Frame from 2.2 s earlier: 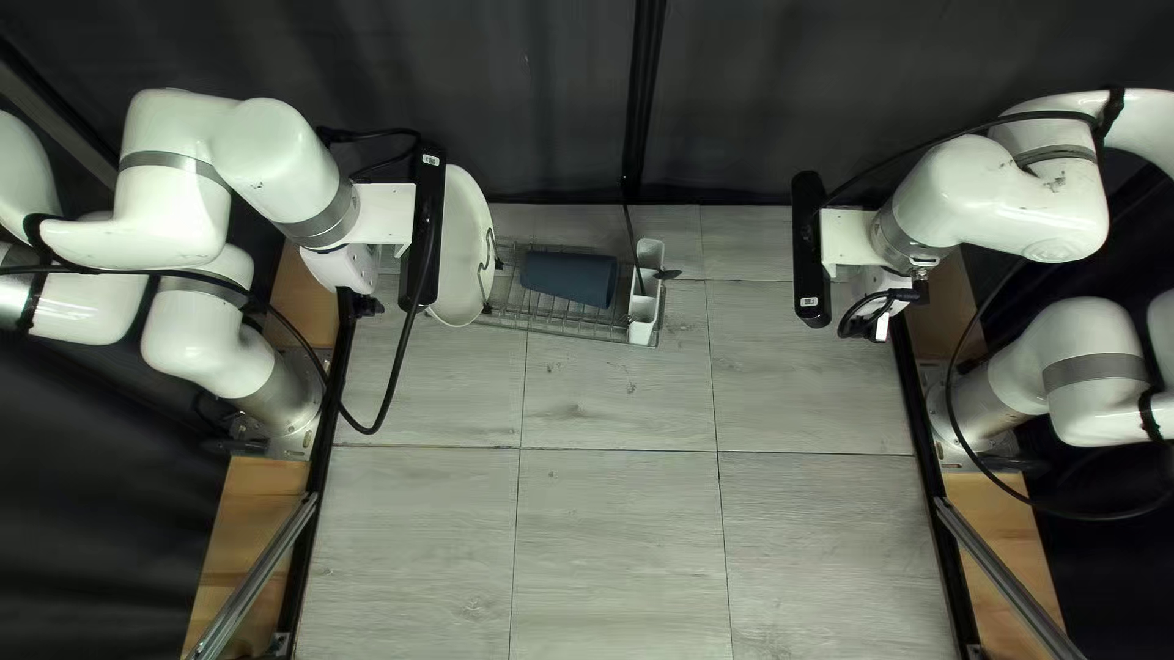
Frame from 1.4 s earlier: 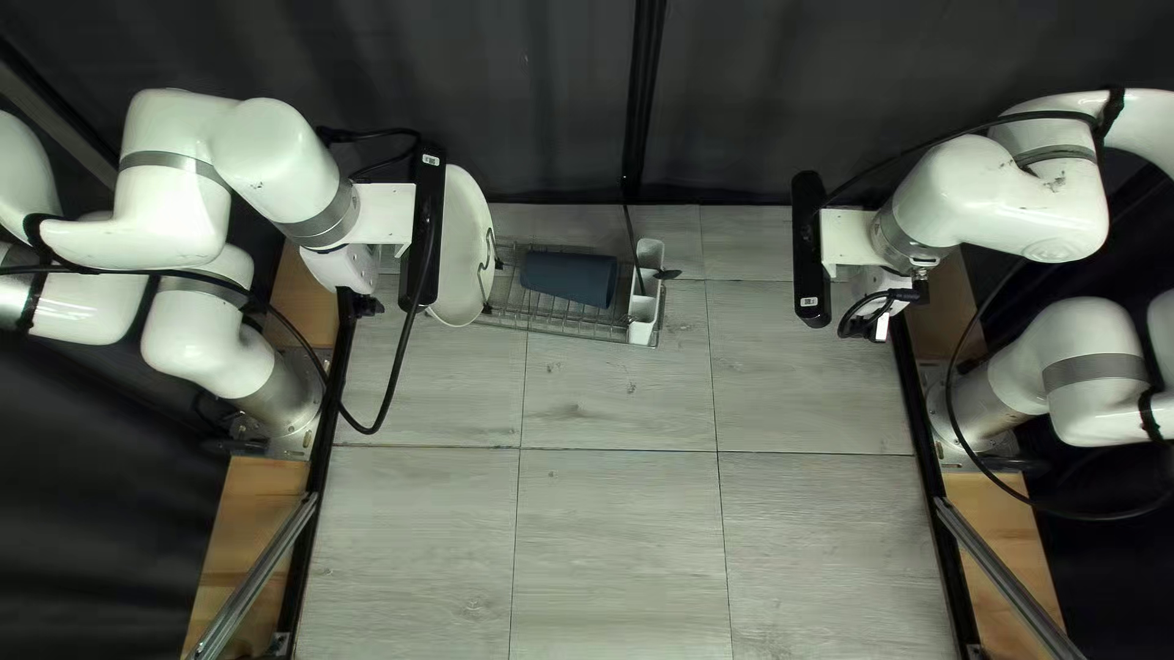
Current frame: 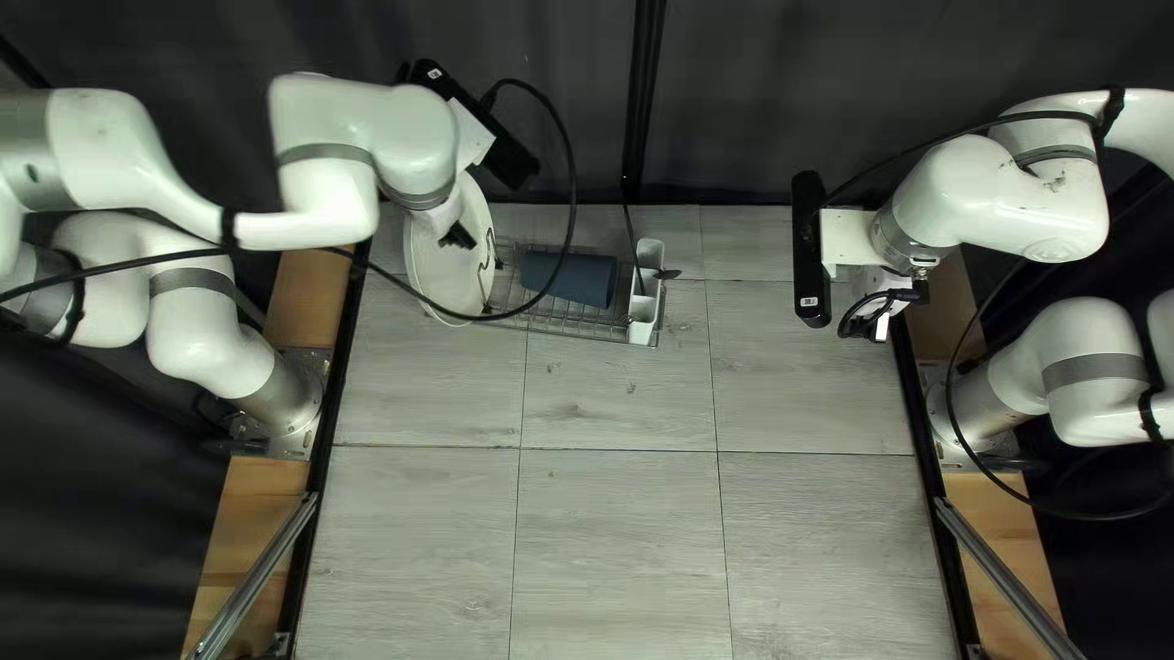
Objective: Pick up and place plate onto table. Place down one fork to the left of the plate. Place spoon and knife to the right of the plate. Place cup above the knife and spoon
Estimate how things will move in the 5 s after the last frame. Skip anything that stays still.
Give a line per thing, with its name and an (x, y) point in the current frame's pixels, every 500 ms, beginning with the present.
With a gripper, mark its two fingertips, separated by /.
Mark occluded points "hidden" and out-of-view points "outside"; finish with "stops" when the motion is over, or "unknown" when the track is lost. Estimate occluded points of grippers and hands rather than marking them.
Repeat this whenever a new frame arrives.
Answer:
white plate: (449, 244) (449, 244) (449, 244) (435, 225) (414, 288) (458, 373) (523, 453) (574, 517) stops
robot's left gripper: (393, 190)/(445, 237) (390, 190)/(446, 228) (413, 211)/(413, 211) (384, 177)/(384, 177) (334, 193)/(334, 193) (359, 306)/(359, 306) (463, 394)/(463, 394) (535, 436)/(535, 436) (542, 442)/(544, 445) (514, 400)/(542, 451) (457, 331)/(481, 393)

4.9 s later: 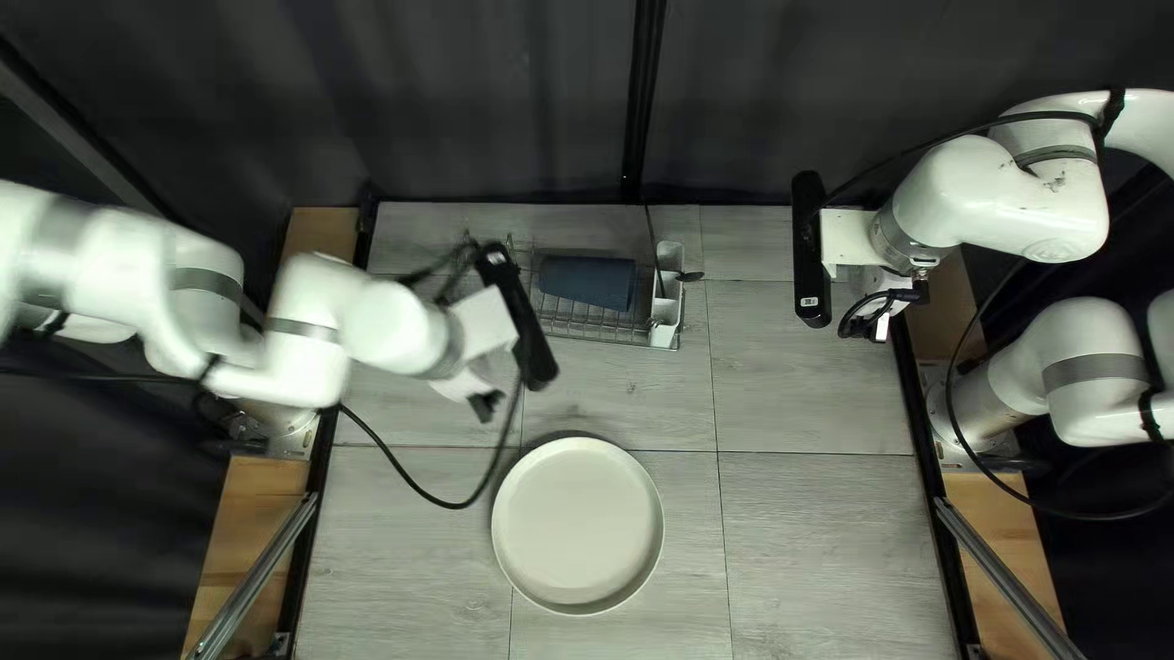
black spoon: (681, 279) (681, 279) (681, 279) (681, 279) (681, 279) hidden hidden hidden hidden (717, 438) (673, 485)
robot's left gripper: (468, 341)/(493, 400) (434, 318)/(455, 383) (373, 283)/(378, 352) stops
robot's right gripper: (852, 327)/(848, 263) (852, 327)/(848, 263) (852, 327)/(848, 263) (826, 329)/(826, 263) (738, 310)/(739, 247) (696, 284)/(696, 274) (698, 276)/(698, 276) (744, 274)/(744, 274) (789, 326)/(789, 326) (761, 462)/(761, 462) (724, 508)/(724, 508)

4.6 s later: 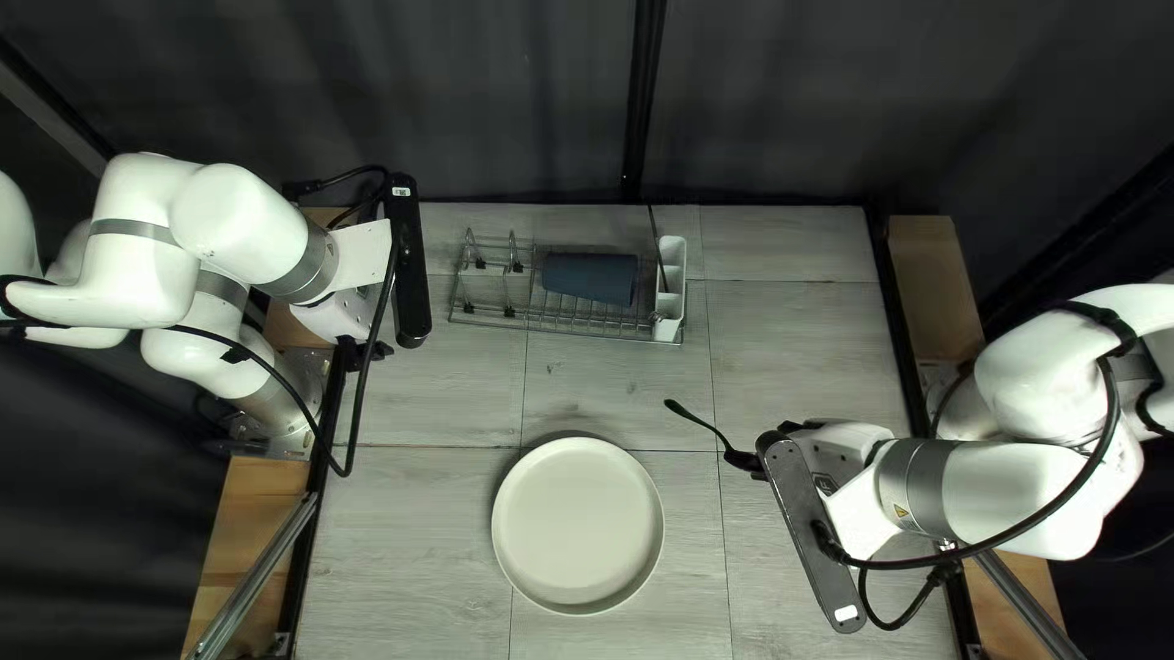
black spoon: (717, 438) (662, 497) (624, 528) (598, 538) (572, 548) stops
robot's left gripper: (373, 283)/(378, 352) (373, 283)/(378, 352) (373, 283)/(378, 352) (373, 283)/(378, 352) (373, 283)/(378, 352) (373, 283)/(378, 352) (373, 283)/(378, 352) (373, 283)/(378, 352) (373, 283)/(378, 352) (380, 290)/(385, 359) (433, 355)/(435, 427)
robot's right gripper: (761, 465)/(761, 465) (711, 523)/(711, 523) (686, 547)/(686, 547) (643, 565)/(643, 565) (651, 573)/(602, 562) (670, 580)/(618, 554) (675, 590)/(622, 549) (746, 544)/(708, 474) (814, 518)/(782, 443) (864, 461)/(840, 384) (864, 461)/(840, 383)

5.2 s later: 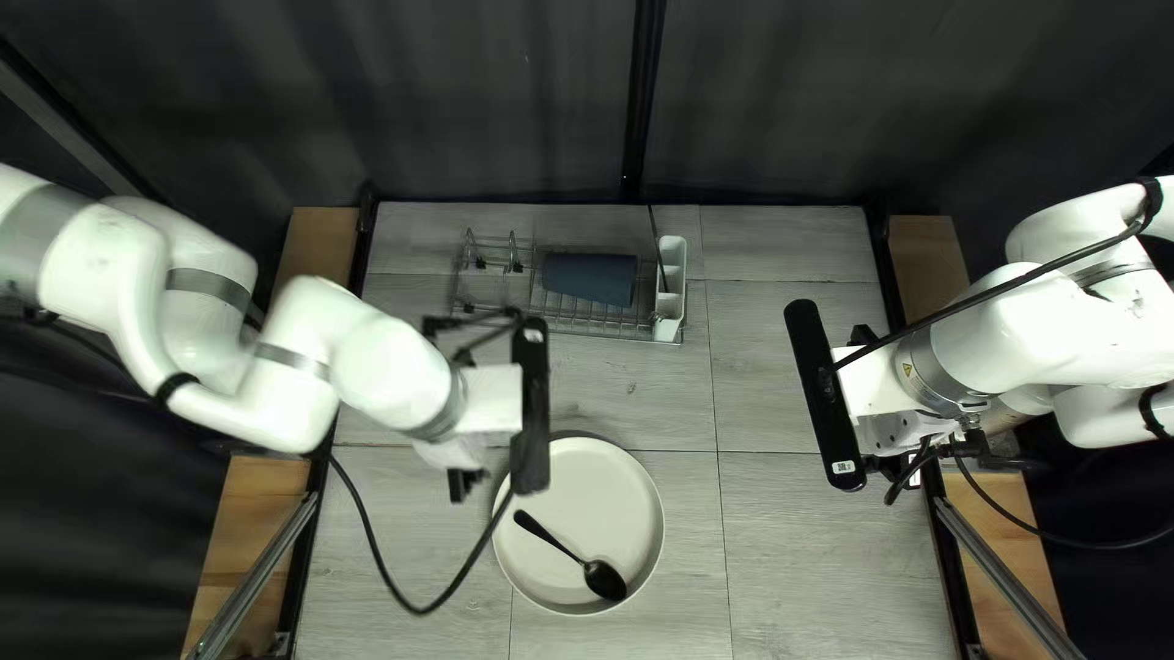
black spoon: (572, 556) (572, 556) hidden hidden hidden hidden (550, 524) (550, 523) (562, 526) (585, 520) (604, 512)
robot's left gripper: (478, 401)/(475, 474) (513, 446)/(507, 518) (552, 504)/(536, 571) (574, 523)/(552, 587) (565, 560)/(565, 560) (564, 544)/(564, 544) (561, 523)/(561, 523) (552, 516)/(552, 516) (562, 525)/(562, 525) (586, 509)/(586, 509) (597, 504)/(597, 504)

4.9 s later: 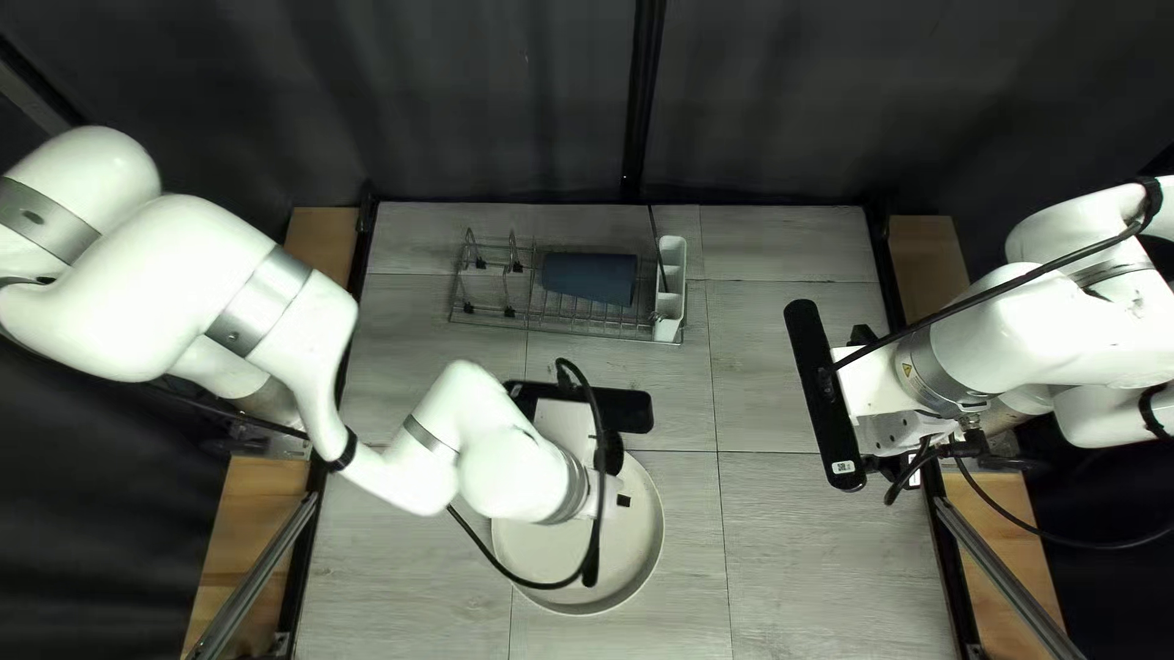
black spoon: (600, 510) (616, 519) (637, 526) (670, 524) (694, 523) stops
robot's left gripper: (596, 498)/(596, 498) (604, 510)/(604, 510) (628, 519)/(628, 519) (665, 516)/(665, 516) (694, 513)/(694, 513) (697, 514)/(697, 514) (660, 507)/(722, 508) (611, 470)/(678, 474) (599, 465)/(666, 468) (507, 393)/(570, 419) (477, 343)/(521, 399)

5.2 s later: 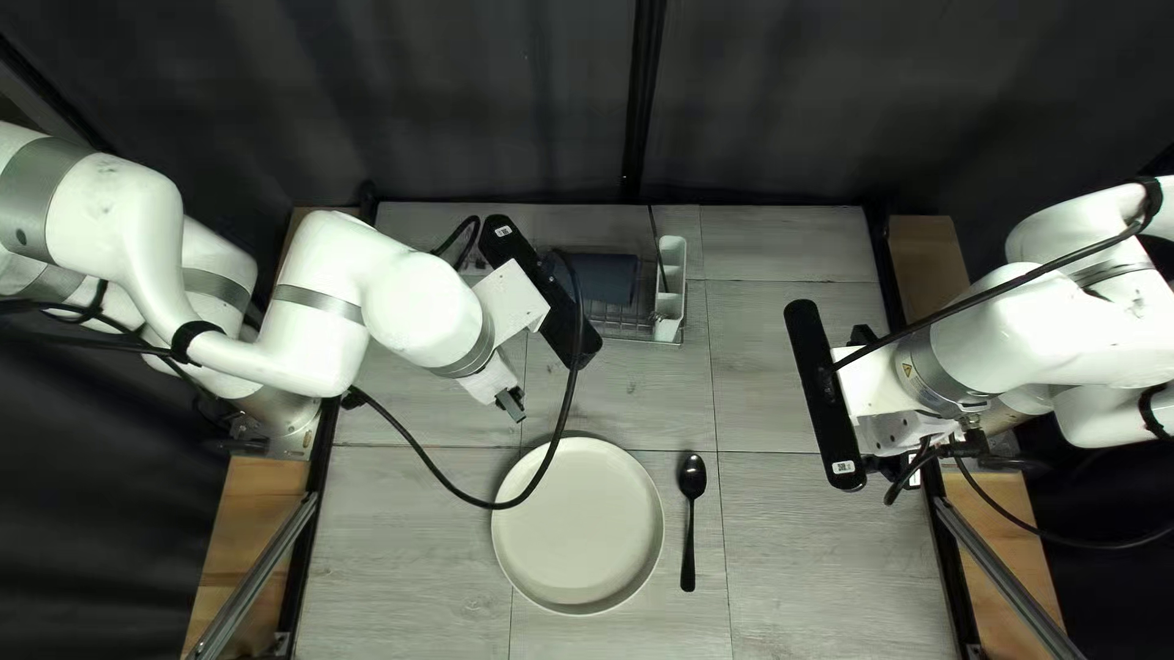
metal fork: (658, 321) (658, 321) (658, 321) hidden hidden hidden hidden (622, 299) (542, 309) (479, 380) (468, 411)
robot's left gripper: (468, 339)/(510, 398) (442, 324)/(450, 398) (502, 325)/(502, 398) (618, 308)/(605, 375) (646, 301)/(633, 363) (654, 319)/(650, 337) (652, 317)/(652, 317) (615, 272)/(615, 272) (530, 257)/(530, 257) (474, 325)/(474, 325) (451, 394)/(451, 394)

